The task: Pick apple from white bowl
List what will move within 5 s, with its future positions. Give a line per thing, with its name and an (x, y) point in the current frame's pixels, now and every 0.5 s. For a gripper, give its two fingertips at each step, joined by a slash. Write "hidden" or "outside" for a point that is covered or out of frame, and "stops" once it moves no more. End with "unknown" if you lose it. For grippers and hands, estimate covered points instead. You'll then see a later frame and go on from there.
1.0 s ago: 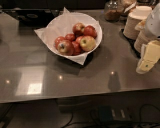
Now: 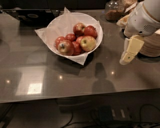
robot gripper with yellow fingers: (122, 63)/(117, 24) (115, 61)/(109, 26) (107, 59)/(101, 28) (101, 57)/(95, 29) (97, 54)/(93, 30) (94, 51)/(91, 27) (89, 46)/(89, 28) (88, 48)/(89, 29) (87, 49)/(89, 29) (86, 51)/(89, 31) (85, 51)/(89, 32)

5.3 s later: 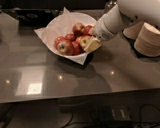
yellow-red apple: (88, 43) (88, 43) (88, 43) (88, 42) (88, 42) (88, 43) (90, 40) (93, 34) (94, 26) (90, 23) (88, 24)
robot gripper with yellow fingers: (85, 50)/(89, 33) (84, 51)/(88, 33) (83, 51)/(87, 34) (82, 51)/(86, 34) (82, 50)/(86, 35) (82, 50)/(85, 35) (84, 48)/(87, 33) (86, 42)/(90, 27) (88, 33)/(91, 19) (85, 31)/(87, 15) (85, 31)/(86, 15)

